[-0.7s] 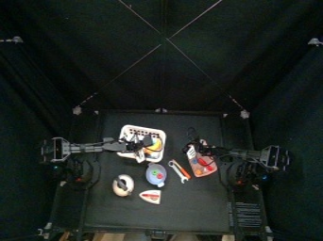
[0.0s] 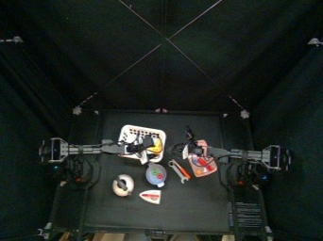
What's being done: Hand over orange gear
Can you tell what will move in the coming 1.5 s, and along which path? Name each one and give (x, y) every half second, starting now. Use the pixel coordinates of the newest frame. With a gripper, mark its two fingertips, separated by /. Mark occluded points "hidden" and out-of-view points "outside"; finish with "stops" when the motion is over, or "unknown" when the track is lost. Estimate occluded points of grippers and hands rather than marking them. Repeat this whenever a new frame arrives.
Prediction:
orange gear: (150, 151) (153, 153) (156, 155) (158, 156)
robot's right gripper: (167, 153)/(171, 149) (162, 153)/(165, 150) (160, 154)/(164, 150) (161, 154)/(162, 152)

